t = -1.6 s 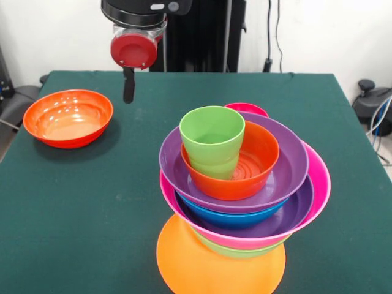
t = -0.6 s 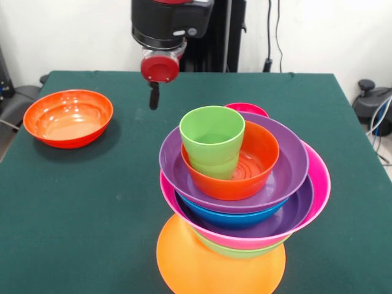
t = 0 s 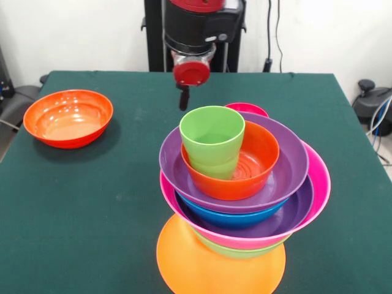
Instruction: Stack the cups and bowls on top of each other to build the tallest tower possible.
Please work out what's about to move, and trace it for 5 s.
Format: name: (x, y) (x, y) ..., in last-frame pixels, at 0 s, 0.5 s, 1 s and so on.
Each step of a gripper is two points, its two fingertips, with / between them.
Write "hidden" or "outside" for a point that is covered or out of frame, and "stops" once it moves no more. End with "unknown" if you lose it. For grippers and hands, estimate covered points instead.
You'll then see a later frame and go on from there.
gripper: (187, 106)/(185, 90) (207, 103)/(204, 88) (218, 110)/(214, 95) (228, 112)/(224, 98) (232, 111)/(229, 97) (242, 114)/(238, 101) (242, 120)/(237, 107) (235, 120)/(232, 106) (235, 115)/(232, 102) (238, 111)/(235, 98) (238, 111)/(235, 98)

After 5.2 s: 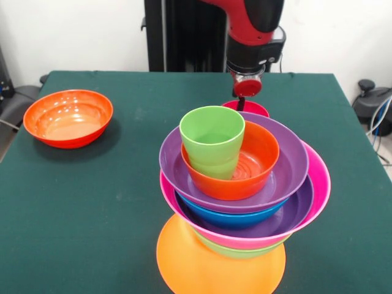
small magenta bowl: (244, 118) (243, 116) (243, 119) (234, 129) (218, 117) (208, 92) (193, 65) (173, 36) (145, 21) (123, 15) (116, 21)
gripper: (238, 111)/(235, 98) (237, 112)/(234, 99) (232, 112)/(231, 108) (226, 118)/(226, 118) (211, 108)/(211, 108) (201, 82)/(201, 82) (190, 53)/(190, 53) (168, 21)/(168, 21) (141, 2)/(141, 2) outside outside

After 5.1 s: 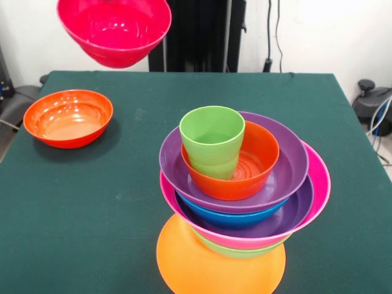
small magenta bowl: (114, 23) (101, 33) (97, 30) (110, 31) (145, 46) (175, 53) (217, 58) (250, 75) (248, 90) (238, 93) (232, 94)
gripper: outside (86, 4)/(86, 4) outside outside (127, 15)/(127, 15) (153, 20)/(153, 20) (193, 25)/(193, 25) (222, 46)/(222, 46) (216, 61)/(216, 61) (209, 64)/(209, 64) (206, 66)/(206, 66)

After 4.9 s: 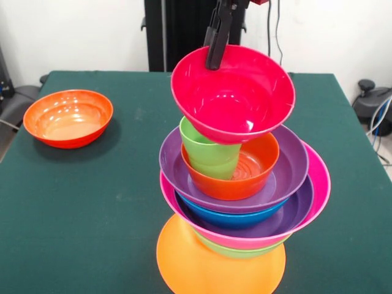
small magenta bowl: (233, 94) (226, 95) (216, 87) (213, 72) (213, 70) (216, 72) (227, 75) (232, 76) (227, 74) (222, 73) (215, 75)
gripper: (207, 66)/(207, 66) (202, 67)/(202, 67) (194, 62)/(194, 62) (190, 44)/(190, 44) (189, 42)/(189, 42) (191, 43)/(191, 43) (200, 46)/(200, 46) (206, 47)/(206, 47) (199, 44)/(199, 44) (197, 44)/(197, 44) (191, 46)/(191, 46)

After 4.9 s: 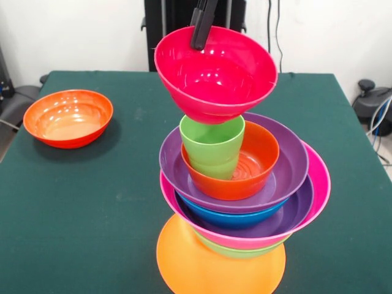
small magenta bowl: (216, 75) (211, 75) (211, 73) (207, 80) (199, 94) (190, 105) (194, 104) (206, 104) (218, 104) (219, 104) (216, 105)
gripper: (192, 46)/(192, 46) (188, 46)/(188, 46) (187, 45)/(187, 45) (187, 49)/(187, 49) (179, 69)/(179, 69) (172, 78)/(172, 78) (174, 76)/(174, 76) (189, 76)/(189, 76) (200, 76)/(200, 76) (201, 76)/(201, 76) (196, 77)/(196, 77)

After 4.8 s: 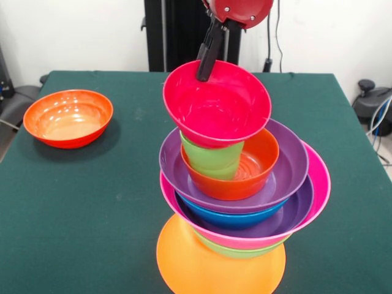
gripper: (198, 77)/(198, 77) (197, 77)/(197, 77) (204, 85)/(198, 73) (199, 79)/(193, 67) (179, 42)/(176, 35) (153, 10)/(154, 8) (80, 12)/(90, 8) (50, 43)/(61, 36) (52, 91)/(60, 80) (50, 122)/(56, 108) (66, 138)/(69, 123)

